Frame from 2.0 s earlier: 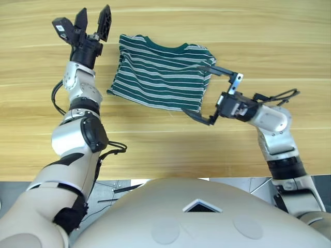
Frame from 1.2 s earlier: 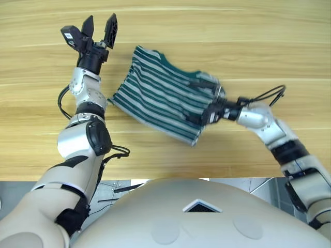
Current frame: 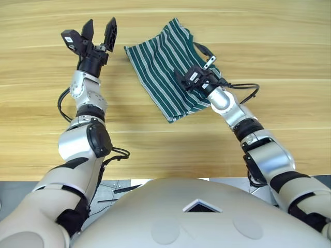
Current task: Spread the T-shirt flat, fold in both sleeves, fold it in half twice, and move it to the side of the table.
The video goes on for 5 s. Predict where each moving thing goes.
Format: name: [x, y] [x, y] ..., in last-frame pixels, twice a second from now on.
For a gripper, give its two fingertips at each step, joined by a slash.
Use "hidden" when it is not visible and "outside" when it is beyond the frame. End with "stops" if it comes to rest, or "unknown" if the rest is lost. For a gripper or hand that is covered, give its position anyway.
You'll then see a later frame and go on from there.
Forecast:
green striped T-shirt: [173, 72] [164, 89] [164, 89] [166, 92] [166, 93] [166, 93] [166, 93] [166, 93] [166, 93] [166, 94] [168, 99]
left gripper: [92, 19]/[114, 17] [92, 20]/[114, 19] [97, 20]/[120, 21] [100, 20]/[124, 21] [109, 69]/[120, 83] [117, 118]/[117, 145] [127, 124]/[125, 151] [138, 119]/[136, 143] [145, 119]/[144, 137] [146, 126]/[145, 135] [147, 133]/[146, 137]
right gripper: [193, 42]/[174, 70] [191, 69]/[162, 87] [228, 3]/[192, 38] [192, 67]/[184, 96] [210, 87]/[206, 116] [228, 107]/[228, 136] [220, 109]/[221, 138] [206, 107]/[208, 136] [198, 109]/[199, 133] [197, 119]/[198, 130] [199, 127]/[201, 131]

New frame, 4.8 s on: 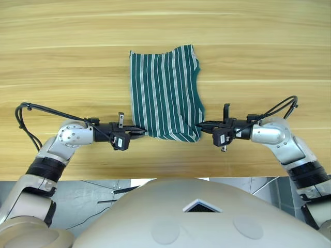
green striped T-shirt: [166, 95] [170, 106] [175, 117] [178, 120] [178, 112] [178, 104] [175, 92] [173, 84] [172, 82] stops
left gripper: [147, 130]/[146, 134] [147, 137]/[146, 141] [146, 143]/[145, 147] [148, 137]/[147, 141] [152, 112]/[151, 116] [155, 87]/[155, 91] [154, 73]/[154, 76] [148, 60]/[153, 68] [137, 32]/[149, 39] [126, 20]/[134, 26] [140, 48]/[141, 50]
right gripper: [196, 125]/[198, 128] [203, 131]/[205, 135] [211, 137]/[212, 142] [215, 133]/[216, 138] [214, 113]/[215, 119] [213, 94]/[213, 99] [208, 81]/[208, 85] [215, 66]/[207, 74] [224, 55]/[207, 69] [248, 24]/[227, 39] [202, 40]/[194, 51]

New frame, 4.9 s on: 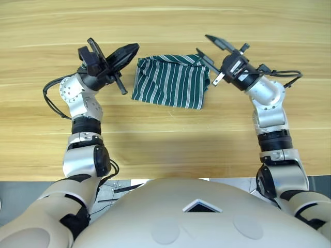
green striped T-shirt: [171, 81] [171, 81] [171, 81] [171, 81] [174, 81] [176, 78] [177, 75] [177, 73] [182, 67] [194, 60] [207, 54]
left gripper: [138, 44]/[139, 47] [154, 71]/[154, 74] [152, 81]/[152, 83] [147, 88]/[147, 90] [149, 92]/[149, 95] [153, 93]/[153, 96] [156, 93]/[155, 96] [158, 93]/[158, 95] [157, 83]/[157, 86] [153, 63]/[153, 66] [147, 45]/[147, 47]
right gripper: [205, 35]/[196, 48] [180, 68]/[178, 72] [171, 73]/[170, 76] [164, 75]/[163, 77] [169, 70]/[168, 72] [181, 57]/[180, 59] [181, 63]/[179, 65] [187, 65]/[186, 67] [206, 48]/[204, 50] [208, 44]/[206, 45] [211, 40]/[208, 41]

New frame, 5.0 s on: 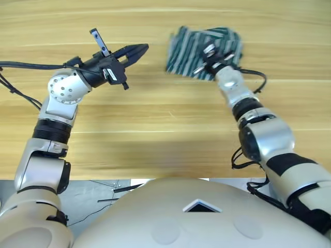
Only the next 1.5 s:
green striped T-shirt: [204, 53] [243, 63] [281, 72] [305, 78]
left gripper: [148, 44]/[148, 47] [127, 46]/[129, 48] [107, 48]/[109, 49] [94, 50]/[97, 50]
right gripper: [210, 40]/[208, 41] [216, 39]/[213, 40] [221, 38]/[218, 38] [224, 37]/[221, 37]

